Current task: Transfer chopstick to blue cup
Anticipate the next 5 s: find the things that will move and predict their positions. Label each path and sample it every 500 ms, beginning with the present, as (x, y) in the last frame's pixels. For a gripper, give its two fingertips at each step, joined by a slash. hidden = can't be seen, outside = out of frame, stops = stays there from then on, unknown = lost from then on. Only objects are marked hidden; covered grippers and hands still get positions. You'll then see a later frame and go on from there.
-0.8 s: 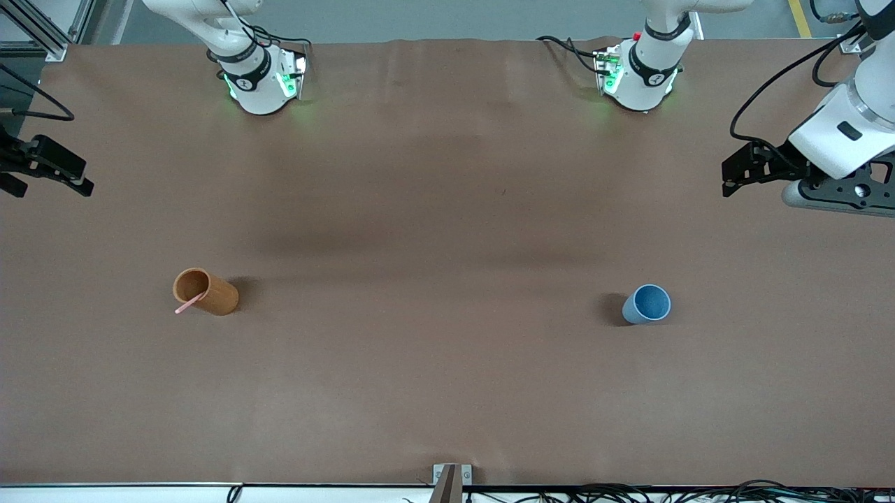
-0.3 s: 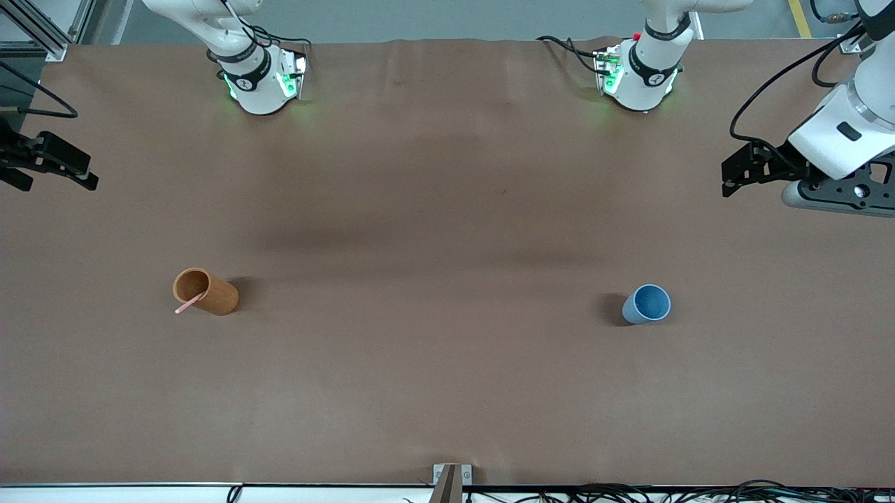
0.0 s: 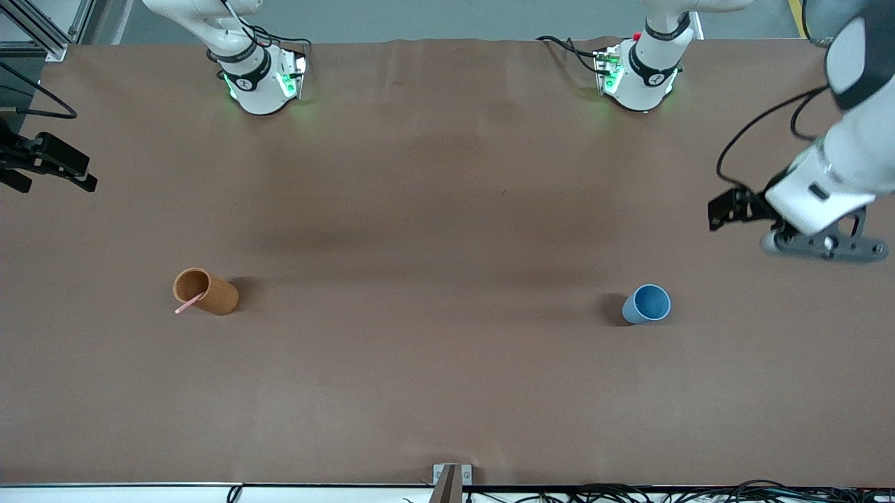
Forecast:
pink chopstick: (197, 299) (197, 299) (197, 299) (197, 299) (197, 299) (197, 299) (180, 288) (141, 259) (233, 236) (351, 228) (433, 228)
blue cup: (646, 305) (646, 305) (646, 305) (646, 305) (619, 301) (553, 289) (484, 267) (465, 266) stops
robot's left gripper: (713, 228)/(770, 234) (670, 298)/(715, 302) (647, 299)/(686, 302) (648, 302)/(668, 304) (653, 313)/(655, 313) (565, 288)/(567, 288) (489, 261)/(491, 261) (478, 265)/(480, 265) (470, 268)/(480, 265) (503, 279)/(543, 269) (627, 258)/(679, 257)
robot's right gripper: (32, 187)/(93, 187) (68, 231)/(123, 233) (138, 294)/(179, 298) (164, 306)/(186, 309) (168, 315)/(181, 316) (175, 316)/(180, 316) (150, 308)/(155, 309) (91, 266)/(97, 267) (192, 241)/(198, 241) (326, 218)/(331, 218) (435, 220)/(439, 220)

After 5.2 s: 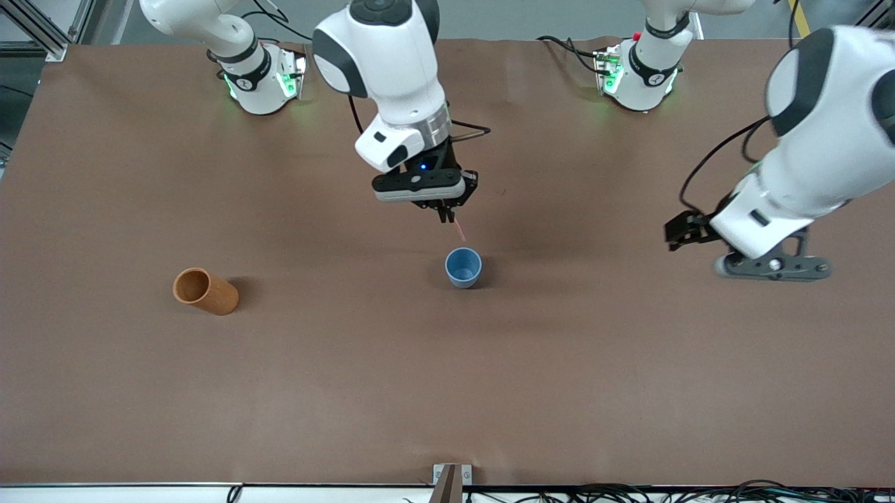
pink chopstick: (459, 229) (464, 249) (461, 260) (464, 278) stops
robot's left gripper: (672, 246)/(727, 249) (723, 187)/(784, 195) (714, 191)/(773, 199) (716, 191)/(776, 199) (723, 190)/(783, 198) stops
robot's right gripper: (446, 219)/(450, 219) (459, 235)/(463, 235) (456, 248)/(461, 247) (447, 260)/(471, 257) (357, 272)/(410, 275) (239, 228)/(294, 237) (118, 206)/(173, 213) (15, 175)/(79, 183) (29, 169)/(91, 174) (23, 169)/(84, 172) (17, 171)/(79, 173)

